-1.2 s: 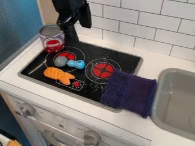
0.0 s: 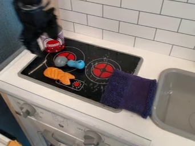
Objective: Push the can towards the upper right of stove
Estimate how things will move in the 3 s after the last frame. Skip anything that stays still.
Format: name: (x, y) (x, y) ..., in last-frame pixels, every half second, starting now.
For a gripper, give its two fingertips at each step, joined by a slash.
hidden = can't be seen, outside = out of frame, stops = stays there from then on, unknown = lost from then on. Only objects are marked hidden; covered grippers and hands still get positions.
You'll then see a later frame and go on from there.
purple and red can: (52, 38) (52, 38) (52, 38) (52, 38) (66, 40) (83, 41) (101, 44)
black robot gripper: (41, 55)/(55, 39) (34, 50)/(45, 34) (27, 44)/(34, 29) (31, 47)/(37, 33) (46, 53)/(53, 39) (62, 53)/(70, 39) (79, 53)/(88, 39)

